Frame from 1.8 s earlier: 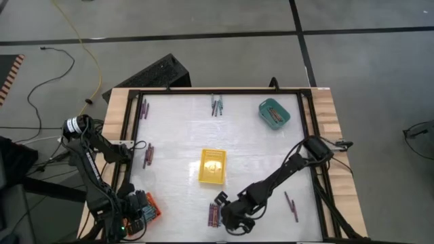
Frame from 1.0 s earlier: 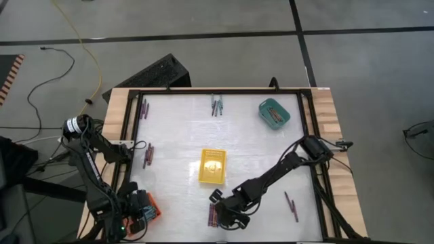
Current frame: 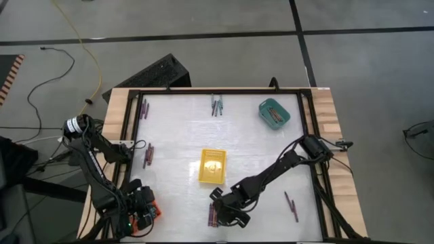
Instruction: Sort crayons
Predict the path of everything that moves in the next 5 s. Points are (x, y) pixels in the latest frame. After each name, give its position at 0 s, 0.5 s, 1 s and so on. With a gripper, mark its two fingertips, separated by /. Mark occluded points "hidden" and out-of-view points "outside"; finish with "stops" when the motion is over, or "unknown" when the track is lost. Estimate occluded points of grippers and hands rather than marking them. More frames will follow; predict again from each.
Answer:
blue crayon: hidden hidden hidden hidden hidden (221, 216) hidden hidden hidden hidden (223, 202)
left gripper: (150, 201)/(153, 213) (150, 201)/(153, 213) (153, 202)/(155, 214) (158, 203)/(158, 214) (161, 203)/(160, 212) (161, 203)/(162, 208) (161, 203)/(163, 208) (162, 203)/(163, 208) (164, 200)/(165, 206) (180, 194)/(181, 202) (196, 200)/(195, 212)
right gripper: (218, 210)/(224, 216) (218, 210)/(223, 215) (218, 211)/(223, 216) (218, 211)/(224, 216) (219, 211)/(224, 216) (221, 210)/(227, 216) (219, 211)/(225, 216) (220, 212)/(223, 214) (222, 212)/(226, 214) (223, 212)/(225, 215) (221, 201)/(222, 203)

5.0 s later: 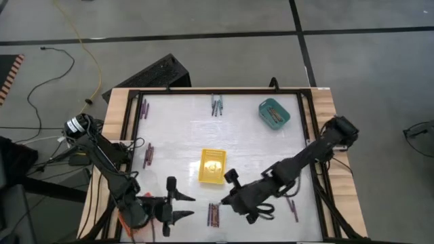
blue crayon: (223, 202) (212, 206) (208, 202) (206, 200) (202, 201) hidden hidden hidden hidden hidden hidden
left gripper: (196, 200)/(195, 212) (205, 202)/(203, 212) (208, 199)/(206, 210) (209, 199)/(208, 206) (207, 201)/(206, 206) (182, 205)/(181, 209) (162, 208)/(163, 213) (153, 210)/(154, 217) (143, 213)/(146, 221) (157, 206)/(159, 215) (168, 199)/(170, 208)
right gripper: (221, 201)/(222, 203) (211, 204)/(213, 207) (207, 201)/(209, 204) (205, 199)/(207, 202) (206, 188)/(208, 195) (212, 178)/(215, 188) (215, 169)/(218, 181) (215, 160)/(215, 172) (214, 152)/(213, 163) (217, 122)/(214, 132) (220, 97)/(216, 106)

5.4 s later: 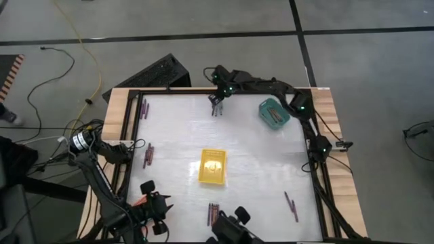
blue crayon: (221, 102) (222, 102) (222, 102) (222, 102) (224, 102) (225, 102) (226, 97) (219, 123) (215, 161) (227, 195) (224, 199)
left gripper: (172, 196)/(174, 205) (173, 195)/(175, 204) (173, 196)/(175, 204) (173, 196)/(175, 205) (173, 196)/(175, 205) (174, 197)/(176, 205) (180, 190)/(183, 199) (193, 183)/(197, 192) (213, 184)/(215, 193) (227, 188)/(228, 199) (233, 191)/(232, 203)
right gripper: (224, 97)/(218, 102) (224, 99)/(218, 104) (224, 99)/(219, 104) (224, 100)/(219, 104) (225, 100)/(221, 104) (224, 100)/(222, 102) (226, 95)/(223, 98) (218, 121)/(217, 124) (214, 159)/(214, 161) (226, 192)/(227, 196) (224, 196)/(227, 200)

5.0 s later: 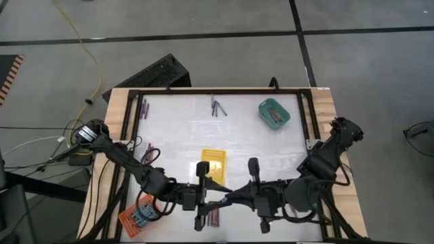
blue crayon: (224, 199) (216, 202) (209, 198) hidden hidden hidden hidden hidden hidden hidden hidden
left gripper: (233, 191)/(232, 203) (228, 194)/(224, 202) (225, 193)/(222, 198) (188, 195)/(186, 200) (158, 204)/(158, 209) (142, 211)/(144, 216) (142, 211)/(145, 218) (141, 209)/(146, 219) (141, 209)/(146, 219) (145, 206)/(150, 216) (168, 202)/(170, 210)
right gripper: (224, 196)/(227, 200) (217, 199)/(219, 203) (217, 191)/(219, 200) (233, 166)/(233, 180) (237, 158)/(236, 173) (237, 156)/(235, 172) (237, 157)/(235, 173) (237, 156)/(236, 172) (237, 154)/(235, 170) (234, 140)/(230, 155) (223, 114)/(218, 127)

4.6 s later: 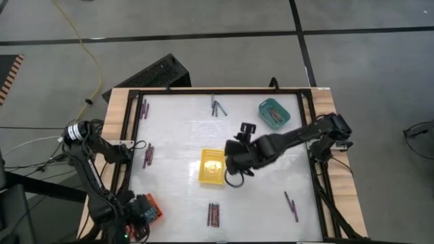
blue crayon: (222, 108) (222, 108) (222, 108) hidden hidden hidden hidden hidden (222, 156) (224, 172) (223, 184)
left gripper: (146, 205)/(151, 216) (171, 199)/(173, 207) (183, 188)/(186, 196) (184, 188)/(186, 195) (184, 189)/(186, 197) (185, 190)/(187, 198) (190, 190)/(192, 198) (197, 190)/(199, 199) (205, 190)/(206, 200) (215, 183)/(215, 193) (222, 180)/(221, 189)
right gripper: (233, 137)/(229, 152) (224, 111)/(218, 124) (226, 102)/(220, 111) (225, 105)/(219, 112) (224, 107)/(221, 111) (224, 107)/(222, 110) (226, 119)/(224, 121) (227, 138)/(227, 140) (229, 157)/(230, 159) (228, 171)/(229, 175) (226, 181)/(227, 185)

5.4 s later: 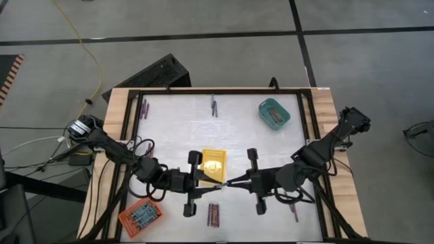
blue crayon: (224, 184) (224, 185) (222, 185) (216, 187) (203, 192) hidden hidden hidden hidden (143, 214) (143, 214)
left gripper: (223, 184)/(222, 188) (223, 184)/(222, 188) (223, 184)/(222, 188) (222, 186)/(220, 190) (206, 194)/(205, 198) (172, 204)/(173, 208) (144, 212)/(146, 217) (143, 210)/(147, 220) (159, 208)/(160, 218) (186, 189)/(188, 196) (201, 183)/(203, 189)
right gripper: (227, 181)/(227, 185) (227, 182)/(228, 186) (225, 182)/(226, 186) (224, 180)/(224, 187) (226, 172)/(227, 184) (229, 168)/(230, 180) (231, 163)/(231, 176) (230, 161)/(230, 173) (230, 156)/(229, 167) (227, 119)/(224, 129) (219, 103)/(214, 111)

